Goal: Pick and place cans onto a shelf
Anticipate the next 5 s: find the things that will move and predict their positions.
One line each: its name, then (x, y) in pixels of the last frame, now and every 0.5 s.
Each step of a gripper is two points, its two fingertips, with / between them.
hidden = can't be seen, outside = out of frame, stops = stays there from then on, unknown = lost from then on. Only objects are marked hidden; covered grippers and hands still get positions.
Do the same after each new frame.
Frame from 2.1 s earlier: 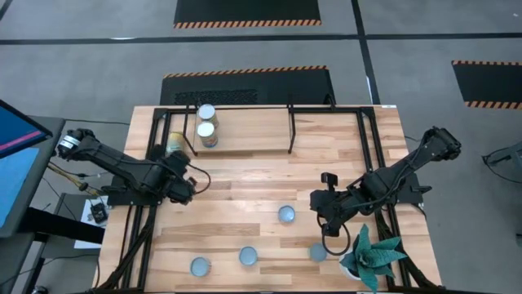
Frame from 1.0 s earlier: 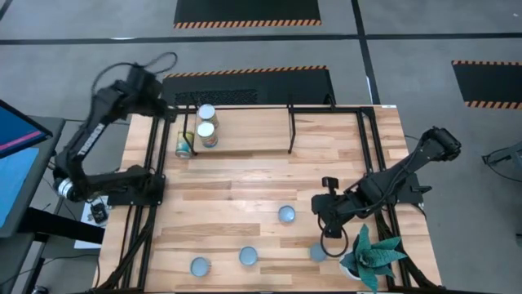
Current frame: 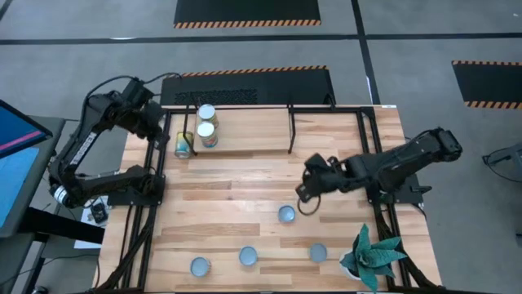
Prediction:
robot's left gripper: (164, 137)/(164, 137) (161, 160)/(161, 160) (180, 160)/(180, 160) (181, 165)/(181, 165) (181, 166)/(181, 166) (183, 164)/(183, 164) (185, 159)/(187, 162) (180, 152)/(187, 158) (180, 155)/(185, 162) (186, 154)/(191, 160) (185, 152)/(190, 159)
robot's right gripper: (302, 180)/(304, 178) (297, 166)/(300, 163) (304, 164)/(306, 161) (307, 161)/(309, 158) (308, 158)/(310, 155) (309, 158)/(311, 155) (308, 158)/(310, 155) (308, 158)/(311, 155) (309, 159)/(311, 156) (309, 164)/(312, 161) (309, 166)/(312, 163)

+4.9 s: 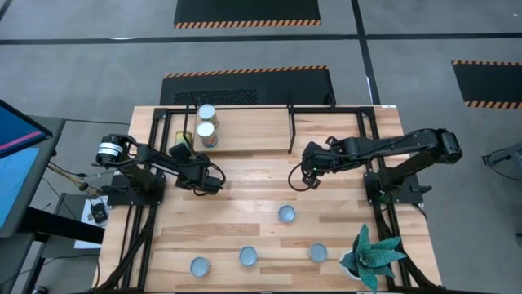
wooden shelf with black handles: (242, 130) (242, 130) (242, 130) (242, 130) (243, 130) (246, 129) (252, 129) (259, 128) stops
orange-labelled can: (207, 135) (207, 135) (207, 135) (207, 135) (208, 134) (211, 134) (217, 133) (225, 133) stops
green-labelled can: (208, 117) (208, 117) (208, 117) (208, 117) (208, 116) (212, 116) (218, 115) (225, 115) stops
robot's left gripper: (186, 152)/(190, 159) (181, 151)/(186, 158) (183, 153)/(188, 160) (184, 148)/(189, 155) (178, 144)/(182, 152) (179, 143)/(182, 151) (187, 145)/(189, 153) (198, 139)/(201, 148) (195, 158)/(199, 166) (182, 152)/(186, 160) (178, 147)/(182, 154)

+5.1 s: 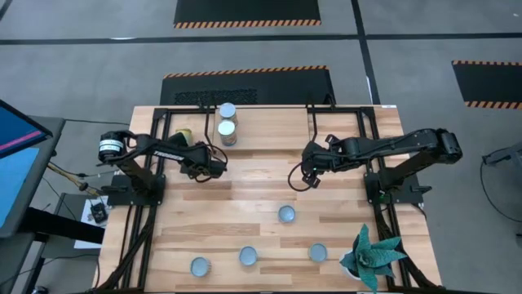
robot's left gripper: (179, 146)/(183, 154) (180, 147)/(182, 151) (183, 154)/(183, 154) (192, 156)/(192, 157) (193, 143)/(195, 145) (173, 105)/(174, 105) (173, 112)/(173, 112) (168, 118)/(168, 118) (177, 126)/(177, 126) (181, 125)/(181, 125) (182, 131)/(182, 131)
robot's right gripper: (309, 162)/(311, 159) (309, 163)/(311, 159) (309, 163)/(311, 159) (310, 163)/(312, 159) (309, 163)/(312, 160) (307, 163)/(309, 160) (310, 170)/(312, 167) (313, 173)/(315, 169) stops

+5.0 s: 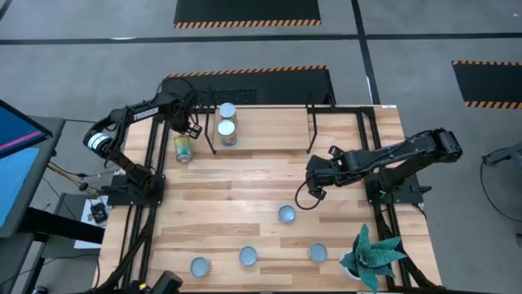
yellow and green can: (184, 149) (186, 160) (188, 171) (188, 176) (188, 176) hidden (193, 176) (208, 183) (219, 192) hidden (233, 180)
robot's left gripper: (182, 131)/(182, 131) (186, 151)/(186, 151) (181, 124)/(181, 124) (196, 132)/(196, 132) (178, 170)/(178, 170) (170, 170)/(170, 170) (179, 169)/(179, 169) (208, 170)/(208, 170) (195, 187)/(195, 187) (199, 203)/(199, 203) (211, 192)/(211, 192)

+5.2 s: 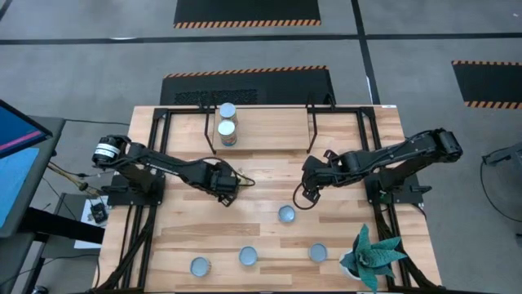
yellow and green can: (233, 180) (237, 175) (233, 171) (230, 167) (247, 167) (264, 167) (275, 172) (280, 175) (283, 175) (290, 172) (294, 172)
robot's left gripper: (219, 187)/(219, 187) (222, 177)/(222, 177) (214, 178)/(214, 178) (213, 173)/(213, 173) (228, 171)/(228, 171) (252, 167)/(252, 167) (253, 166)/(253, 170) (258, 171)/(257, 176) (267, 178)/(266, 183) (268, 174)/(267, 179) (267, 166)/(267, 171)
robot's right gripper: (308, 179)/(310, 175) (309, 178)/(311, 175) (309, 178)/(311, 175) (310, 180)/(312, 177) (311, 180)/(313, 177) (310, 180)/(312, 177) (312, 191)/(314, 189) (300, 193)/(301, 192) (304, 190)/(305, 189) (304, 190)/(304, 189) (313, 190)/(314, 188)

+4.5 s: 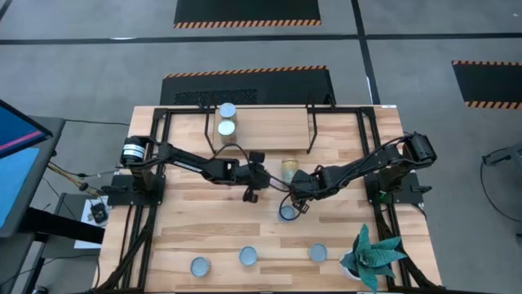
yellow and green can: (290, 172) (294, 172) (290, 172) (281, 173) (270, 174) (265, 174) (268, 171) (269, 167) stops
robot's left gripper: (268, 174)/(267, 179) (267, 166)/(267, 171) (240, 163)/(241, 168) (221, 167)/(222, 172) (235, 171)/(236, 175) (251, 176)/(253, 181) (255, 173)/(256, 177) (258, 172)/(259, 177) stops
robot's right gripper: (304, 190)/(304, 189) (313, 190)/(314, 188) (310, 185)/(311, 183) (285, 183)/(285, 180) (278, 177)/(278, 170) (274, 185)/(273, 172) (270, 187)/(270, 174) (275, 180)/(275, 168) (275, 175)/(277, 162) (278, 174)/(280, 165) (278, 173)/(280, 167)

